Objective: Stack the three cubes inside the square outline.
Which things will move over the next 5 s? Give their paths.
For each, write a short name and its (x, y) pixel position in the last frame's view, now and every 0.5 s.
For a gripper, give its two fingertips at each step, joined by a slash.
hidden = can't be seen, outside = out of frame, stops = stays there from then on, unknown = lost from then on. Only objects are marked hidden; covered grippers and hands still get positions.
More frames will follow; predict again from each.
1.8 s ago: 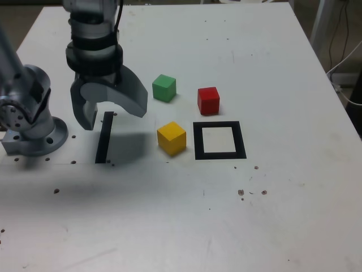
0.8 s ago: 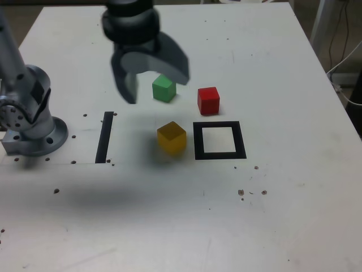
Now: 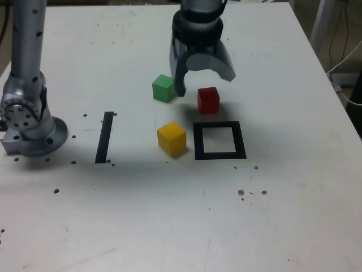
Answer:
red cube: (209, 101) (209, 101) (209, 101) (210, 107) (212, 112) (214, 118) (217, 128) (219, 134) stops
gripper: (226, 88)/(183, 88) (225, 100)/(187, 101) (224, 103)/(199, 104) (215, 108)/(200, 108) (215, 97)/(204, 98) (217, 124)/(205, 124) (223, 139)/(209, 139) (235, 140)/(208, 139) (251, 132)/(203, 131) (237, 117)/(187, 117) (194, 98)/(145, 101)

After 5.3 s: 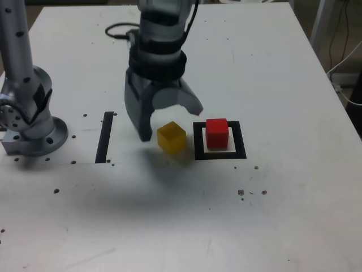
yellow cube: (171, 138) (171, 138) (173, 140) (175, 139) (170, 115) (188, 108) (213, 105) (219, 113) (219, 117) stops
gripper: (189, 124)/(144, 131) (190, 138)/(149, 146) (183, 144)/(156, 150) (176, 146)/(162, 149) (166, 130)/(158, 131) (198, 96)/(189, 97) (210, 113)/(202, 113) (217, 120)/(208, 120) (224, 124)/(207, 124) (224, 124)/(205, 123) (252, 126)/(204, 125)

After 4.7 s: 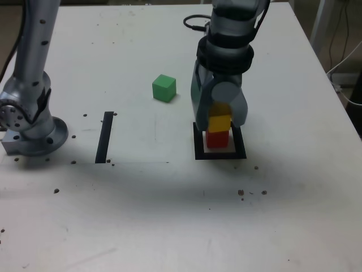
green cube: (164, 88) (164, 88) (164, 88) (164, 88) (164, 88) (164, 88) (164, 88) (167, 78) (177, 68) (207, 69) (219, 90)
gripper: (238, 125)/(207, 124) (251, 126)/(203, 125) (253, 102)/(202, 105) (184, 88)/(139, 77) (178, 95)/(138, 79) (175, 98)/(150, 88) (156, 88)/(153, 86) (155, 87)/(155, 87) (170, 66)/(169, 66) (205, 78)/(205, 78) (207, 93)/(207, 93)

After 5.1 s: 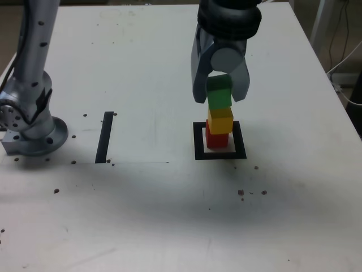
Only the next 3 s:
green cube: (219, 92) (221, 94) (221, 97) (223, 99) (224, 101) stops
gripper: (207, 94)/(207, 94) (211, 97)/(208, 97) (224, 102)/(209, 101) (245, 106)/(208, 104) (253, 106)/(203, 103) (257, 80)/(201, 80) (185, 79)/(130, 76)

